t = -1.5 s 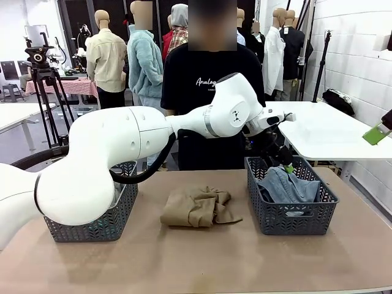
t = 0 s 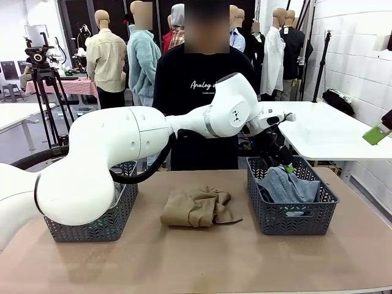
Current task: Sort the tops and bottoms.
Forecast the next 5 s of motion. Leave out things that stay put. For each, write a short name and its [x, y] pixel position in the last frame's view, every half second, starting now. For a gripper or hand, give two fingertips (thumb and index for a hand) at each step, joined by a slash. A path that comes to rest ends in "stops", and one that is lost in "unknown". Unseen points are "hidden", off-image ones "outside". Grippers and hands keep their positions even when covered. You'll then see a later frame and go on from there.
robot's left gripper: [290, 170]/[272, 164] [290, 170]/[272, 164] [297, 167]/[275, 156] [237, 190]/[213, 175] [226, 196]/[201, 182] [209, 194]/[186, 178] [171, 186]/[152, 170] [143, 183]/[121, 166] [148, 185]/[126, 169] stops
robot's right gripper: [383, 132]/[369, 140] [383, 132]/[369, 140] [383, 132]/[369, 140] [383, 132]/[369, 140] [383, 132]/[369, 140] [383, 132]/[369, 140] [383, 132]/[369, 140] [383, 132]/[369, 140] [383, 132]/[369, 140] [366, 99]/[355, 118] [309, 115]/[303, 132]

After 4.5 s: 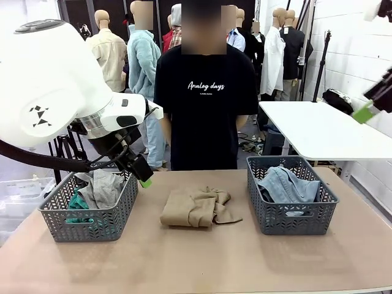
robot's right gripper: [366, 99]/[355, 118] [309, 115]/[303, 132] [299, 120]/[293, 135] [276, 130]/[270, 146] [213, 157]/[210, 171] [204, 184]/[203, 197] [204, 190]/[202, 203] [200, 201]/[198, 216] [197, 205]/[195, 223] [196, 212]/[196, 230] [197, 216]/[196, 225]

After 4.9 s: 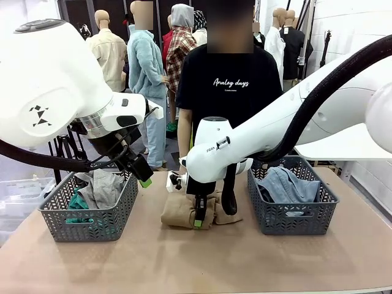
tan garment: [197, 209] [195, 207] [196, 178] [208, 156] [214, 148] stops
robot's right gripper: [197, 215]/[196, 226] [194, 215]/[193, 219] [204, 166]/[202, 169] [218, 126]/[216, 130] stops

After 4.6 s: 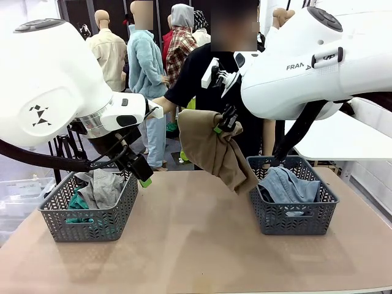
tan garment: [214, 148] [214, 148] [214, 148] [214, 148] [214, 148] [214, 148] [198, 146] [159, 140] [132, 138] [115, 139] [98, 141]
hand on the left: [113, 135]/[108, 146] [112, 134]/[107, 146] [110, 133]/[105, 145] [108, 132]/[104, 145] [108, 132]/[104, 146] [107, 132]/[104, 146] [106, 131]/[102, 145] [103, 129]/[99, 142] [110, 128]/[105, 138] [123, 126]/[118, 133] [136, 125]/[130, 128]
robot's left gripper: [147, 183]/[125, 167] [147, 183]/[125, 167] [147, 183]/[125, 167] [143, 181]/[121, 165] [80, 173]/[63, 153] [25, 168]/[8, 142] [26, 163]/[9, 137] stops
robot's right gripper: [218, 126]/[216, 130] [218, 126]/[216, 130] [218, 126]/[216, 130] [218, 126]/[216, 130] [218, 126]/[216, 130] [218, 126]/[216, 130] [213, 125]/[211, 129] [161, 114]/[160, 118] [152, 115]/[151, 119] [146, 116]/[145, 120] [105, 116]/[105, 121]

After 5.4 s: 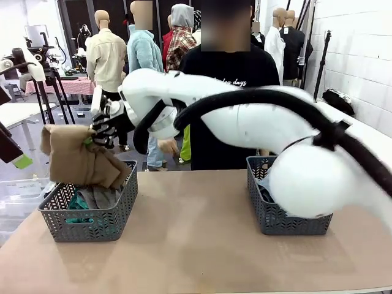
tan garment: [81, 158] [82, 180] [86, 190] [86, 190] [86, 189] [86, 195] stops
hand on the left: [178, 153]/[172, 156] [187, 169]/[183, 175] outside outside outside outside outside outside outside outside outside
robot's right gripper: [85, 136]/[85, 140] [95, 166]/[95, 170] [107, 186]/[107, 190] [106, 186]/[106, 189] [105, 167]/[106, 178] [105, 141]/[105, 157] [110, 132]/[109, 148] stops

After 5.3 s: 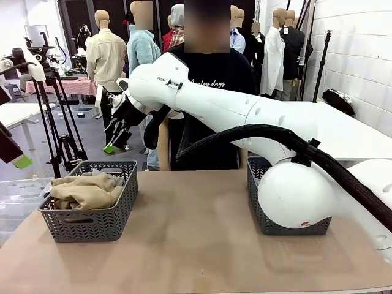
robot's right gripper: [108, 133]/[107, 149] [108, 133]/[107, 149] [108, 133]/[107, 149] [108, 133]/[107, 149] [108, 133]/[107, 149] [108, 133]/[107, 149] [121, 119]/[117, 132] [149, 99]/[138, 107] [167, 82]/[150, 84] [174, 62]/[151, 56] [177, 59]/[152, 52]

